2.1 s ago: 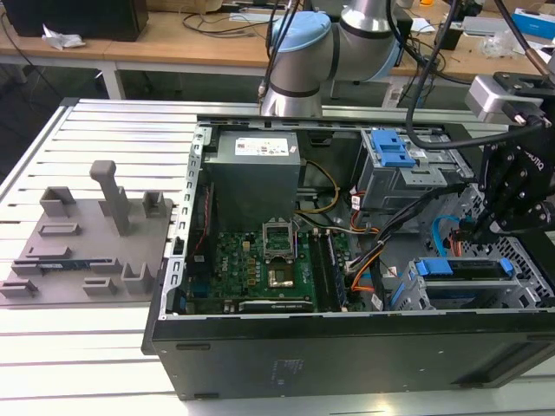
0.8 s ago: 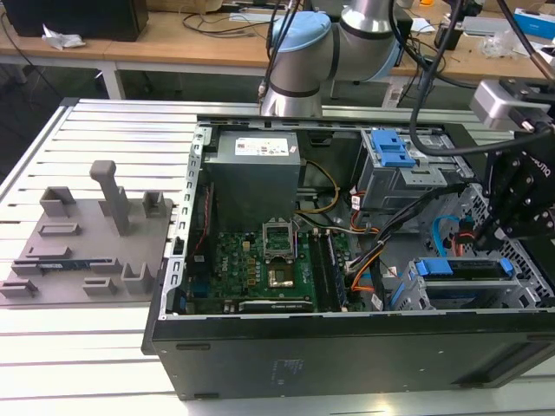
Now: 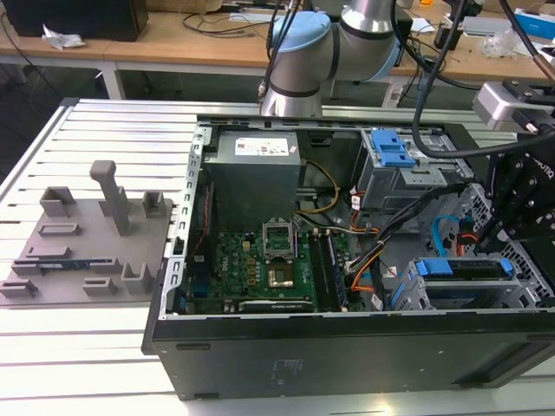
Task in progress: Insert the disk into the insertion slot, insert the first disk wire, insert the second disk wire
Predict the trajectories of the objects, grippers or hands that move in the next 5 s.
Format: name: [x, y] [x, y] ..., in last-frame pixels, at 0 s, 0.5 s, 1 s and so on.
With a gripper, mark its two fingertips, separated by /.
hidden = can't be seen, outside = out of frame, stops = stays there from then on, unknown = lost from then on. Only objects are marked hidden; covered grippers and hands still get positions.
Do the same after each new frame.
gripper: [489, 243]/[492, 248] [490, 243]/[492, 248] [488, 244]/[491, 249] [490, 247]/[492, 251] [490, 250]/[493, 255] [490, 251]/[492, 256] [490, 251]/[493, 256] [490, 252]/[493, 257] [490, 254]/[492, 259] stops

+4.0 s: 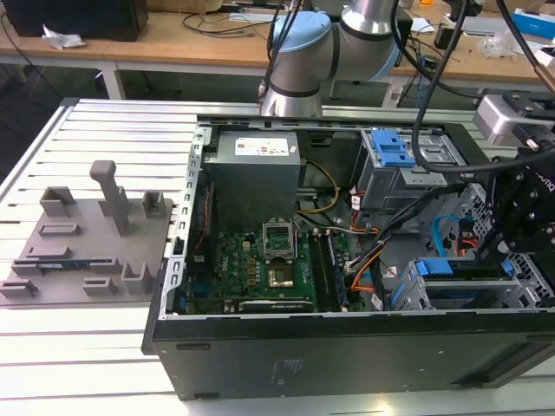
gripper: [490, 254]/[492, 259] [489, 255]/[491, 260] [488, 256]/[490, 261] [486, 259]/[489, 264] [486, 255]/[492, 265] [495, 244]/[501, 255] [498, 240]/[504, 251] [499, 240]/[505, 250] [499, 239]/[505, 250] [499, 239]/[505, 249] [493, 230]/[499, 239]

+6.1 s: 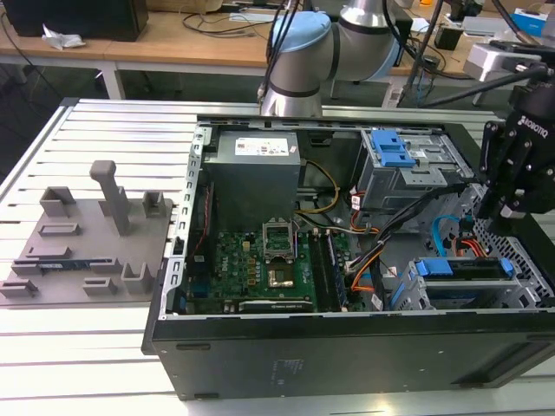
gripper: [485, 216]/[495, 228] [485, 217]/[496, 228] [481, 218]/[491, 229] [469, 219]/[479, 229] [467, 221]/[477, 231] [468, 223]/[474, 230] [469, 226]/[472, 229] [469, 228]/[471, 232] [470, 234]/[473, 237] [474, 241]/[477, 245] [476, 243]/[479, 247]

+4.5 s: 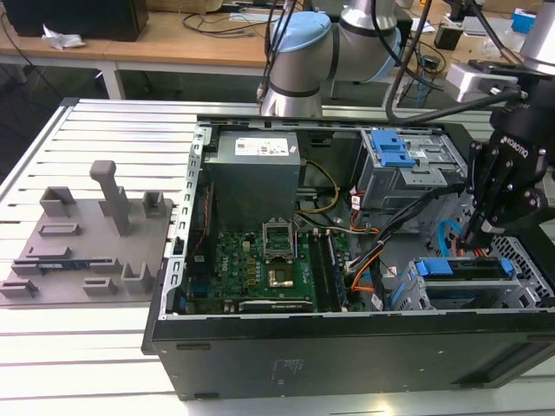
gripper: [474, 241]/[477, 245] [476, 243]/[479, 247] [474, 247]/[476, 252] [472, 245]/[474, 250] [472, 245]/[474, 250] [472, 246]/[475, 251] [473, 248]/[475, 252] [474, 249]/[476, 253] stops

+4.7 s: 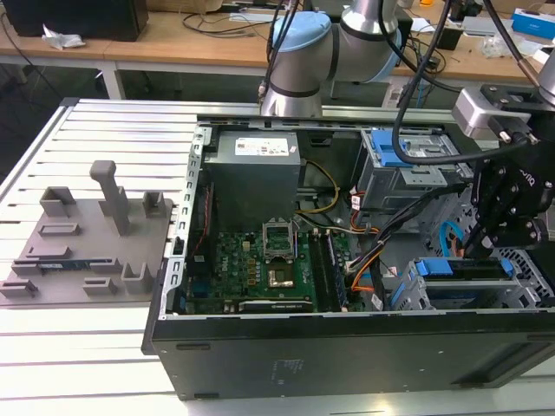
gripper: [475, 250]/[478, 255] [476, 252]/[478, 257] [476, 253]/[479, 257] [476, 253]/[479, 258] [476, 254]/[478, 258] [475, 255]/[477, 260] [474, 257]/[476, 261] [474, 259]/[477, 264] [475, 262]/[477, 267] [474, 256]/[479, 266] [486, 241]/[491, 251]

